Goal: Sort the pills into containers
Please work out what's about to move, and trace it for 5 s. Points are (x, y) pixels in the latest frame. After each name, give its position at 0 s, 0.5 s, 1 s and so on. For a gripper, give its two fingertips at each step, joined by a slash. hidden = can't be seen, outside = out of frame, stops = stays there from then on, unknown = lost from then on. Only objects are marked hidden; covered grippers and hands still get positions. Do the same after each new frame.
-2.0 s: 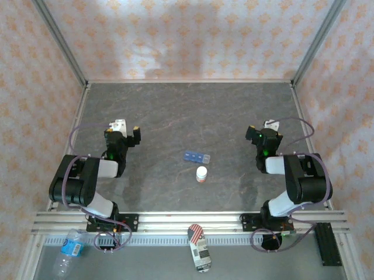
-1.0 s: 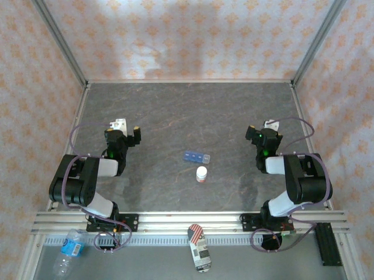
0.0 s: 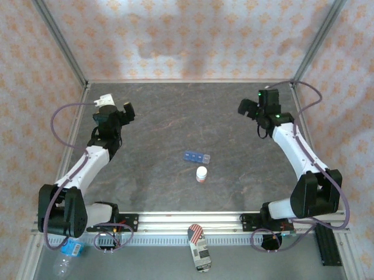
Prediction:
blue pill organizer: (197, 157) (197, 157) (197, 157) (194, 157) (187, 157) (179, 156) stops
robot's left gripper: (104, 111)/(125, 105) (123, 122)/(143, 116) (129, 124)/(148, 118) (132, 121)/(151, 115) (131, 120)/(150, 114) (130, 121)/(150, 115) (123, 119)/(144, 113) (112, 117)/(133, 109) (113, 117)/(134, 109) stops
robot's right gripper: (245, 107)/(265, 114) (220, 151)/(238, 154) (210, 152)/(226, 160) (197, 152)/(213, 159) (183, 149)/(199, 156) (176, 145)/(192, 149) (187, 145)/(201, 135) (180, 164)/(190, 148) (180, 162)/(188, 148) (179, 161)/(184, 153) (175, 162)/(184, 153)

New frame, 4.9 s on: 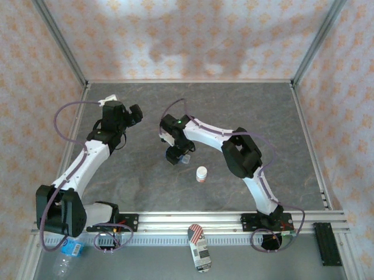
blue pill organizer: (178, 156) (177, 156) (179, 156) (183, 145) (181, 136) (179, 127) stops
robot's left gripper: (115, 118)/(135, 109) (115, 118)/(135, 109) (117, 118)/(136, 109) (128, 118)/(143, 105) (152, 116)/(153, 104) (164, 117)/(164, 105) (166, 120)/(168, 109) (169, 118)/(171, 107) stops
robot's right gripper: (174, 162)/(184, 153) (177, 163)/(185, 154) (180, 162)/(186, 156) (183, 151)/(188, 147) (181, 140)/(187, 137) (178, 134)/(184, 131) stops

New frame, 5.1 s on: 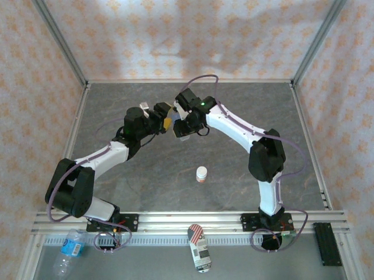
blue pill organizer: (179, 127) (180, 128) (181, 135) (176, 146) (172, 151) (172, 149) stops
robot's left gripper: (171, 118)/(172, 107) (165, 116)/(168, 102) (141, 131)/(150, 114) (134, 131)/(144, 114) (127, 129)/(136, 111) (129, 130)/(138, 112) (132, 128)/(145, 113) (142, 133)/(163, 133) (144, 140)/(165, 146) (146, 143)/(166, 149) (147, 144)/(166, 151)
robot's right gripper: (178, 134)/(184, 132) (179, 135)/(185, 132) (186, 145)/(191, 141) (175, 154)/(179, 149) (172, 160)/(178, 148) (182, 155)/(189, 142) (187, 143)/(197, 133) (183, 136)/(196, 133) (179, 137)/(192, 135) (178, 141)/(191, 139) (179, 141)/(191, 140)

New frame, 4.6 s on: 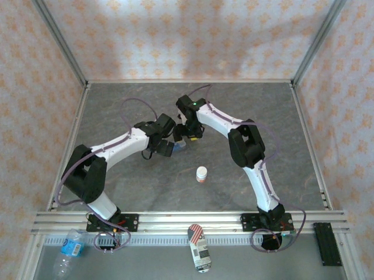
blue pill organizer: (173, 146) (173, 146) (173, 146) (173, 146) (173, 146) (173, 146) (173, 146) (174, 146) (176, 145) (179, 145) (181, 145)
robot's left gripper: (146, 143)/(166, 150) (146, 144)/(166, 151) (145, 143)/(165, 149) (143, 138)/(163, 143) (141, 136)/(160, 141) (141, 135)/(161, 140) (144, 128)/(165, 129) (152, 142)/(170, 137) (159, 145)/(176, 139) (164, 146)/(181, 141) (171, 142)/(188, 137)
robot's right gripper: (178, 141)/(191, 139) (179, 141)/(191, 140) (178, 142)/(191, 140) (178, 142)/(190, 140) (178, 142)/(190, 140) (178, 142)/(190, 140) (178, 142)/(191, 139) (190, 138)/(203, 136) (201, 140)/(214, 139) (209, 133)/(228, 135) (220, 132)/(240, 136)

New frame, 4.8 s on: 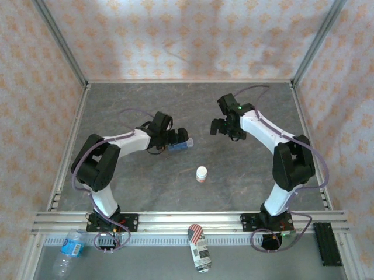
white pill bottle: (201, 174) (201, 174) (201, 174) (201, 174) (201, 174) (203, 174) (205, 172) (206, 155) (206, 110) (200, 113) (198, 116)
robot's left gripper: (168, 142)/(185, 137) (172, 142)/(190, 137) (173, 141)/(190, 136) (156, 130)/(175, 125) (137, 138)/(157, 132) (136, 138)/(155, 132) (136, 137)/(155, 131) (135, 134)/(155, 130) (151, 123)/(171, 129) (170, 118)/(185, 133) (186, 106)/(198, 123)
robot's right gripper: (216, 132)/(236, 135) (217, 131)/(236, 137) (208, 143)/(227, 146) (200, 157)/(219, 155) (196, 171)/(213, 167) (198, 172)/(211, 169) (201, 173)/(210, 171) (202, 153)/(211, 152) (202, 109)/(210, 108) (199, 111)/(206, 111) (196, 114)/(202, 113)

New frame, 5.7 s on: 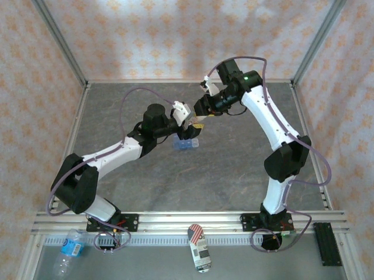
robot's left gripper: (196, 112)/(203, 125) (197, 114)/(203, 124) (197, 114)/(204, 124) (198, 116)/(203, 123) (195, 112)/(201, 119) (193, 112)/(199, 119) (193, 113)/(199, 120) (193, 112)/(199, 119) (193, 113)/(199, 120) (194, 113)/(200, 119) (198, 116)/(203, 122)
robot's right gripper: (195, 115)/(201, 115) (195, 117)/(202, 117) (195, 116)/(201, 117) (195, 116)/(201, 117) (202, 106)/(215, 109) (204, 102)/(218, 110) (192, 100)/(203, 106) (193, 103)/(203, 108) (193, 105)/(202, 109) (194, 106)/(200, 108) (200, 108)/(209, 108)

